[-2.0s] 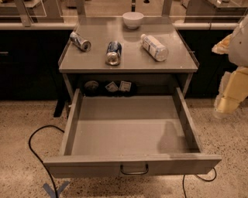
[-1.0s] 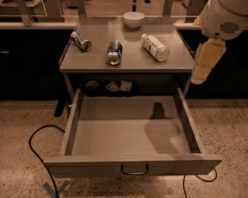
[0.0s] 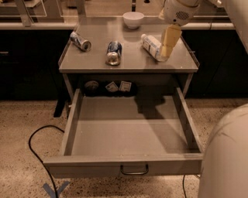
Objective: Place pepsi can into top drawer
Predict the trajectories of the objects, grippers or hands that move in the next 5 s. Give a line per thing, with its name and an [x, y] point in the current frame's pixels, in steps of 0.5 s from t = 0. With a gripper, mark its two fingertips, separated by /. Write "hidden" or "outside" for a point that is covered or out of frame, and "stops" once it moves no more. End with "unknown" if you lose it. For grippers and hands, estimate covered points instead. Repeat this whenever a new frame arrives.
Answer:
robot gripper with yellow fingers: [163, 60]/[160, 17] [160, 59]/[159, 17] [149, 56]/[156, 15] [141, 52]/[153, 16] [132, 49]/[151, 17] [126, 47]/[149, 19] [126, 47]/[149, 20] [113, 43]/[141, 21] [102, 40]/[133, 23] [95, 39]/[127, 25] [92, 41]/[123, 26]

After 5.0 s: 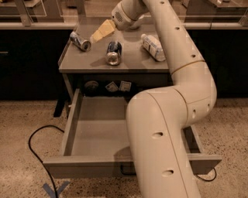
robot gripper with yellow fingers: [92, 41]/[123, 26] [96, 44]/[127, 31] [96, 44]/[128, 33] [96, 45]/[129, 36] [96, 44]/[130, 38] [97, 43]/[131, 40] [96, 43]/[131, 41] [96, 45]/[131, 44] [94, 46]/[131, 46] [93, 48]/[131, 48] [96, 51]/[127, 50]

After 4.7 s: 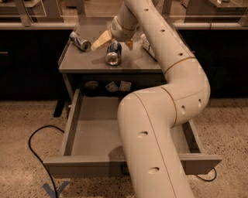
blue Pepsi can: [114, 53] [113, 53] [112, 53] [113, 53] [112, 56] [112, 61] [115, 70] [117, 79] [116, 83] [118, 87] [120, 95]
robot gripper with yellow fingers: [93, 49]/[131, 49] [98, 51]/[125, 50] [103, 53]/[119, 52] [107, 53]/[121, 51] [108, 55]/[120, 53] [110, 60]/[120, 56] [113, 70]/[123, 65] [115, 79]/[124, 73] [115, 83]/[124, 77] [116, 87]/[125, 81] [118, 96]/[127, 89]

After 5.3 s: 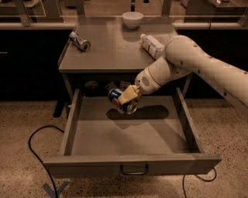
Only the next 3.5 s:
blue Pepsi can: [123, 101] [126, 107] [127, 111] [132, 126] [133, 132] stops
robot gripper with yellow fingers: [120, 102]/[129, 96] [123, 107]/[132, 101] [124, 111]/[133, 105] [129, 128]/[138, 121] [131, 134]/[139, 127] [131, 135]/[139, 127] [131, 135]/[139, 127] [127, 137]/[143, 123]

